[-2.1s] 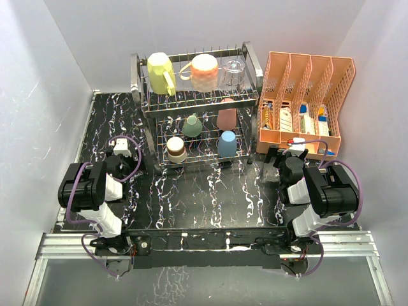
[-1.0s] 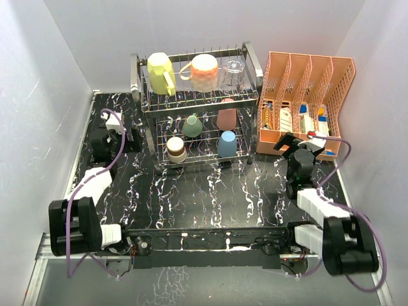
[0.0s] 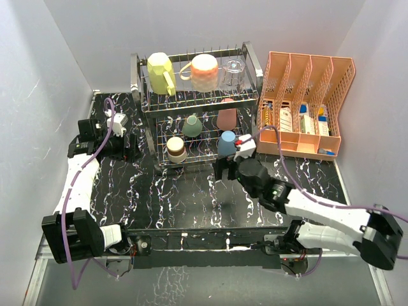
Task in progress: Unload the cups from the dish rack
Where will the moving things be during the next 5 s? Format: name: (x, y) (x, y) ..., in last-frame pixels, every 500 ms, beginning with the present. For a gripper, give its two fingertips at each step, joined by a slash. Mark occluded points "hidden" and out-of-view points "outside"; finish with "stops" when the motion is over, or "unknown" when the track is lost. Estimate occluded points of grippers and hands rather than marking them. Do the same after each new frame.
blue cup: (227, 144) hidden (227, 144) (227, 144) (227, 144) (226, 144) (207, 159) (182, 175) (164, 180) (157, 177) (144, 172)
robot's left gripper: (123, 151)/(142, 155) (126, 152)/(144, 158) (129, 152)/(146, 158) (131, 152)/(147, 160) (132, 151)/(148, 159) (135, 149)/(149, 160) (144, 158)/(153, 177) (148, 166)/(156, 188) (149, 162)/(157, 185) (153, 168)/(154, 170) (142, 160)/(144, 162)
robot's right gripper: (214, 162)/(236, 155) (212, 142)/(235, 139) (220, 138)/(243, 136) (217, 136)/(236, 133) (219, 138)/(235, 136) (220, 135)/(237, 134) (209, 145)/(222, 148) (178, 164)/(187, 173) (161, 167)/(166, 180) (157, 163)/(159, 177) (175, 149)/(184, 164)

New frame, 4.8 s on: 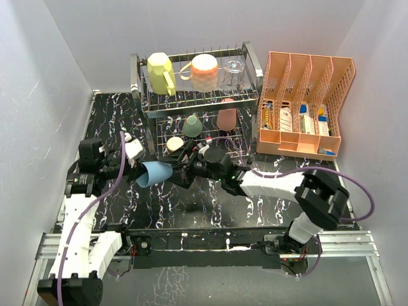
blue cup: (154, 174) (129, 168) (122, 150) (124, 133) (127, 127) stops
cream and brown cup: (176, 150) (176, 150) (176, 150) (176, 150) (176, 150) hidden hidden hidden (185, 158) (180, 176) (168, 175)
robot's left gripper: (150, 165)/(151, 167) (120, 165)/(122, 166) (110, 153)/(112, 154) (119, 131)/(120, 131) (117, 126)/(127, 128) (100, 110)/(118, 111) (113, 136)/(129, 141) (126, 149)/(136, 165) (150, 152)/(155, 176) (155, 156)/(160, 180) (155, 166)/(159, 181)
robot's right gripper: (160, 159)/(167, 176) (191, 147)/(205, 158) (203, 153)/(223, 158) (201, 158)/(222, 156) (180, 152)/(200, 144) (169, 154)/(187, 143) (167, 151)/(183, 141) (171, 148)/(185, 139) (177, 149)/(191, 145) (171, 170)/(176, 179) (156, 166)/(157, 178)

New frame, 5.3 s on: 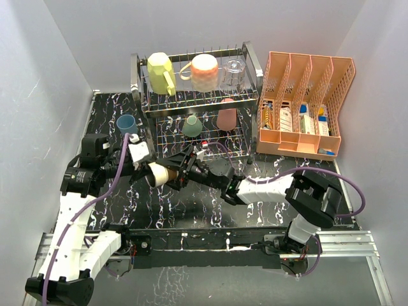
cream and brown cup: (162, 174) (140, 171) (124, 160) (114, 144) (112, 143) (112, 143) (112, 143) hidden hidden hidden (112, 143)
small green mug: (192, 126) (192, 126) (192, 126) (192, 126) (192, 126) (192, 126) (191, 129) (189, 135) (188, 141) (185, 143) (181, 146)
robot's left gripper: (156, 167)/(157, 169) (142, 164)/(143, 166) (105, 164)/(107, 165) (103, 147)/(105, 148) (98, 145)/(113, 146) (95, 137)/(114, 139) (108, 154)/(123, 155) (115, 154)/(127, 156) (126, 151)/(135, 160) (140, 156)/(147, 170) (139, 155)/(146, 169)
robot's right gripper: (157, 162)/(157, 176) (184, 153)/(190, 166) (200, 149)/(217, 155) (199, 148)/(220, 147) (188, 135)/(209, 130) (187, 127)/(206, 122) (184, 128)/(200, 122) (184, 133)/(200, 127) (184, 141)/(197, 136) (184, 141)/(194, 137) (176, 154)/(190, 144)

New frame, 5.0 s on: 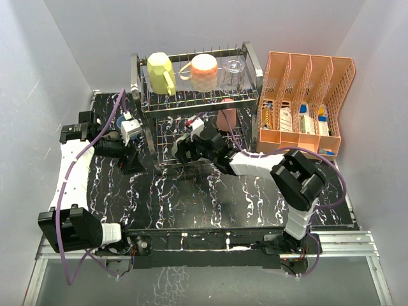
robot's left gripper: (139, 155)/(146, 169) (139, 155)/(146, 170) (139, 156)/(145, 171) (138, 158)/(144, 173) (137, 157)/(144, 173) (137, 157)/(144, 173) (136, 157)/(142, 174) (136, 157)/(143, 174) (141, 159)/(148, 177) (154, 149)/(159, 169) (166, 144)/(168, 160)
robot's right gripper: (176, 154)/(190, 144) (175, 153)/(190, 143) (170, 150)/(186, 139) (173, 150)/(183, 134) (174, 146)/(182, 129) (166, 139)/(181, 125) (170, 134)/(185, 126) (174, 136)/(184, 131) (177, 140)/(186, 139) (175, 140)/(181, 145) (174, 142)/(179, 151)

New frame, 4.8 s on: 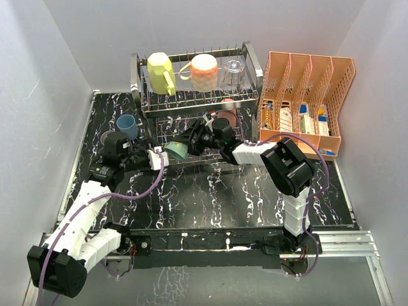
small green mug: (177, 150) (175, 155) (170, 162) (154, 178) (128, 192) (119, 178) (126, 166) (128, 166) stops
robot's left gripper: (161, 145)/(165, 163) (169, 144)/(171, 157) (170, 146)/(170, 148) (155, 167)/(155, 168) (121, 189)/(122, 190) (112, 169)/(113, 170) (127, 164)/(129, 165) (120, 153)/(129, 156) (119, 135)/(131, 139) (122, 138)/(134, 143) (126, 140)/(136, 145)
robot's right gripper: (174, 140)/(179, 147) (170, 145)/(174, 155) (170, 145)/(172, 155) (180, 138)/(188, 150) (195, 141)/(211, 149) (202, 143)/(220, 148) (210, 140)/(231, 143) (214, 128)/(236, 130) (217, 120)/(238, 123) (220, 108)/(240, 112) (220, 108)/(240, 110)

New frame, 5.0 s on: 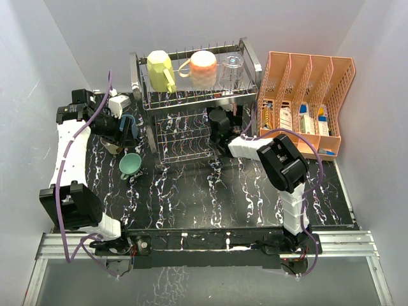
pink cup: (226, 112) (226, 112) hidden (224, 103) hidden hidden hidden hidden hidden (205, 144) (191, 162)
robot's left gripper: (125, 140)/(136, 144) (127, 139)/(138, 144) (128, 138)/(138, 144) (129, 140)/(138, 148) (130, 141)/(140, 150) (132, 141)/(141, 149) (132, 141)/(141, 149) (134, 143)/(142, 151) (138, 147)/(146, 158) (154, 151)/(159, 167) (164, 150)/(168, 168)
robot's right gripper: (219, 108)/(239, 110) (221, 104)/(240, 105) (219, 105)/(230, 105) (212, 111)/(227, 110) (217, 101)/(237, 102) (216, 98)/(234, 98) (215, 100)/(232, 99) (209, 112)/(226, 110) (198, 133)/(216, 130) (196, 133)/(213, 136) (183, 151)/(190, 162)

